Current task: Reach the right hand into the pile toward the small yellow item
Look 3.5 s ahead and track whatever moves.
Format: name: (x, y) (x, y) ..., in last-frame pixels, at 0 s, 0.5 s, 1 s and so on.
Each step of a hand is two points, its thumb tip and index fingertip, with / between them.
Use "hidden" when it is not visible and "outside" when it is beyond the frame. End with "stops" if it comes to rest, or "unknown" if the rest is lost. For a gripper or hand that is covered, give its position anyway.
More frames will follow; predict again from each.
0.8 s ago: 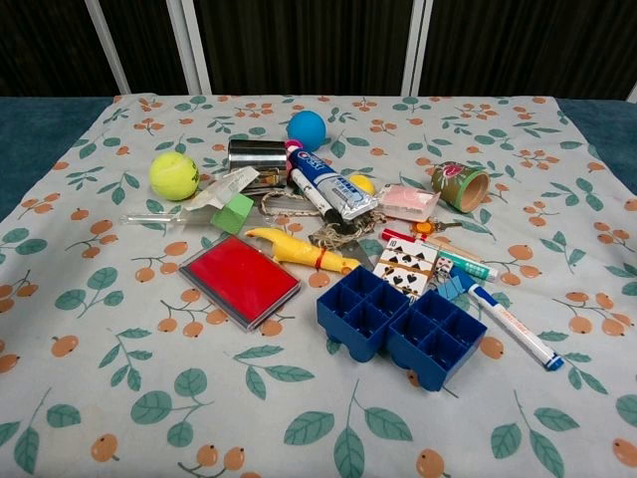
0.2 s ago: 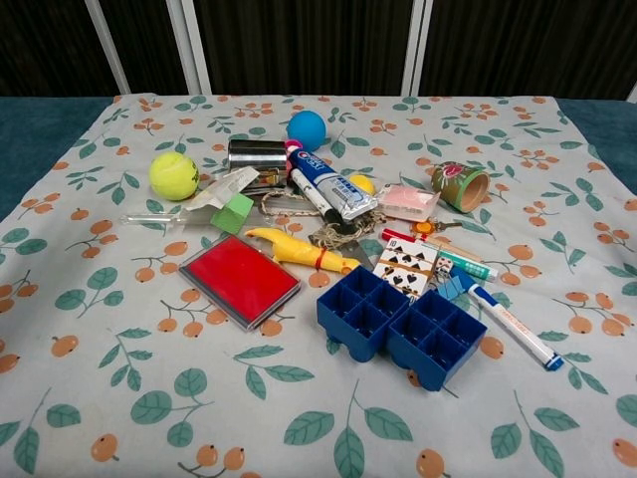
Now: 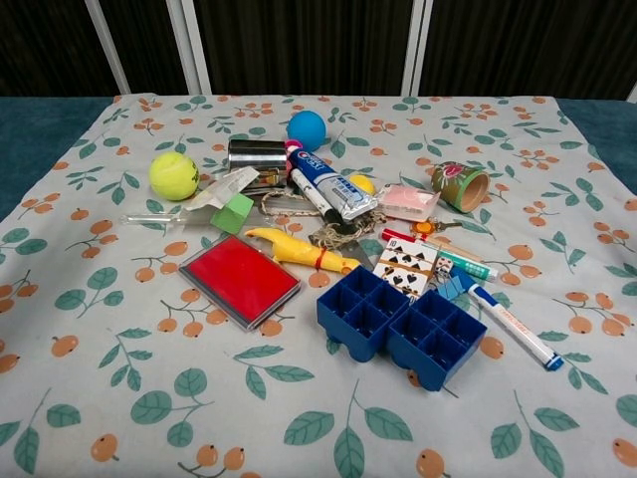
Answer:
pink plastic box: (408, 202) (408, 202) (408, 202) (408, 202) (407, 203) (405, 205) (398, 204) (395, 202)
green floral cup: (460, 186) (460, 186) (460, 186) (460, 186) (457, 185) (452, 184) stops
right robot hand: outside outside (525, 179)/(501, 101) (446, 196)/(423, 121) (412, 212)/(391, 145) (394, 226)/(376, 167) (381, 218)/(367, 170) (377, 207)/(364, 174)

